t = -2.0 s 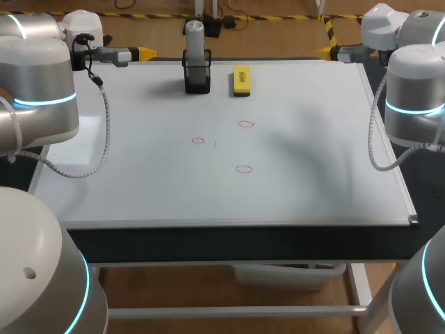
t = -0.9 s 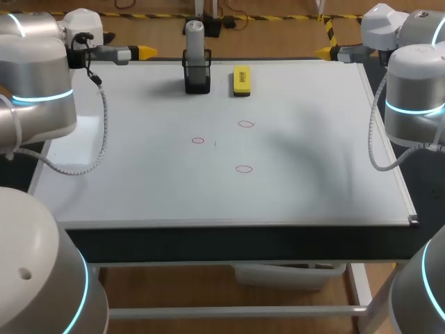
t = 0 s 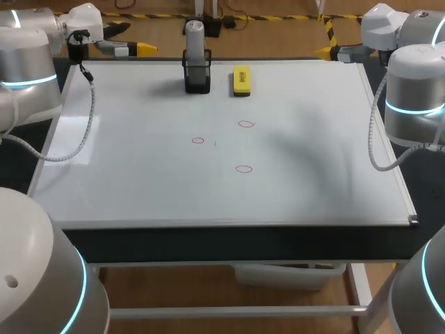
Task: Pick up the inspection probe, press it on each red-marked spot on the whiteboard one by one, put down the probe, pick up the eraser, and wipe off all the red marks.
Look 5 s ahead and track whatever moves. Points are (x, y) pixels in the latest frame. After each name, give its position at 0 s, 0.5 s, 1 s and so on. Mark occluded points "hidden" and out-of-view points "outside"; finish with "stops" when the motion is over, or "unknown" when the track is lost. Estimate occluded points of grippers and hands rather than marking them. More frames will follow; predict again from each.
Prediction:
grey inspection probe: (196, 56) (196, 56) (196, 56) (196, 56) (196, 56) (196, 56) (196, 56) (196, 56) (196, 55) (196, 53) (195, 45)
robot's left gripper: (141, 35) (147, 36) (153, 36) (165, 35) (176, 36) (188, 36) (198, 35) (204, 36) (205, 37) (205, 36) (203, 29)

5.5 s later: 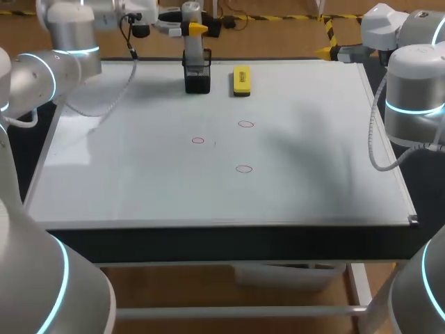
grey inspection probe: (193, 38) (193, 26) (183, 16) (164, 16) (138, 22) (120, 31) (113, 43) (113, 46) stops
robot's left gripper: (202, 19) (201, 6) outside outside (142, 1) (124, 13) (119, 26) stops
robot's right gripper: (337, 37) (337, 37) (337, 37) (337, 37) (337, 37) (337, 37) (337, 37) (337, 37) (335, 38) (326, 38) (316, 34)

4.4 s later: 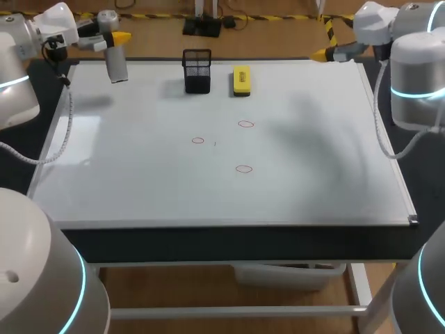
robot's right gripper: (328, 39) (319, 35) (300, 32) (280, 38) (275, 42) (273, 41) (269, 42) (259, 48) (253, 57) (250, 62) (251, 65)

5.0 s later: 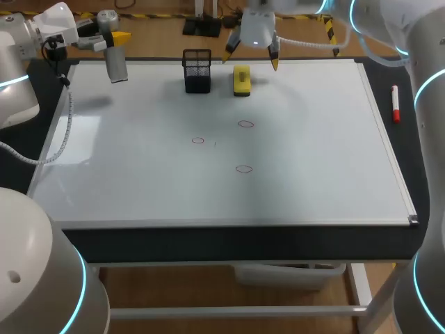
yellow whiteboard eraser: (242, 81) (242, 81) (242, 81) (242, 81) (242, 81) (242, 81) (242, 81) (242, 81) (243, 80) (244, 77) (251, 70)
robot's right gripper: (251, 65) (248, 70) (247, 72) (248, 70) (249, 71) (247, 74) (243, 76) (243, 81) (244, 81) (245, 78) (251, 69)

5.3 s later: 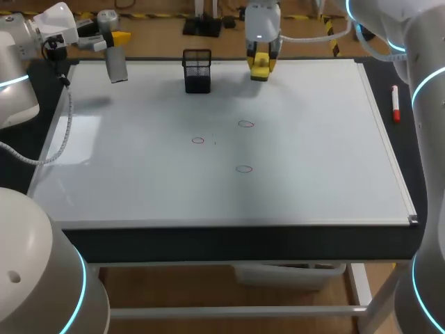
yellow whiteboard eraser: (261, 67) (282, 70) (296, 71) (309, 74) (321, 78) (325, 83) (327, 85) (327, 86) (333, 88) (341, 90) (347, 92)
robot's right gripper: (263, 66) (285, 69) (297, 71) (312, 72) (321, 77) (327, 84) (327, 84) (327, 85) (332, 85) (342, 90) (346, 91)

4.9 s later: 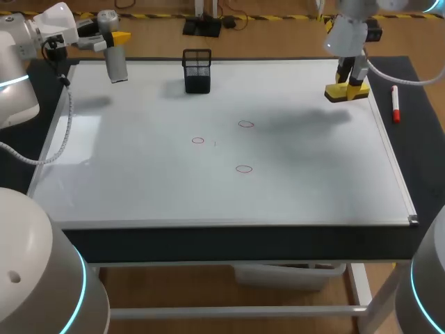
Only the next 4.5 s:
grey inspection probe: (113, 47) (123, 52) (141, 63) (158, 82) (174, 93) (181, 98) (187, 104) (193, 108) stops
robot's left gripper: (119, 27) (130, 33) (149, 45) (166, 64) (183, 75) (199, 86) (203, 90) stops

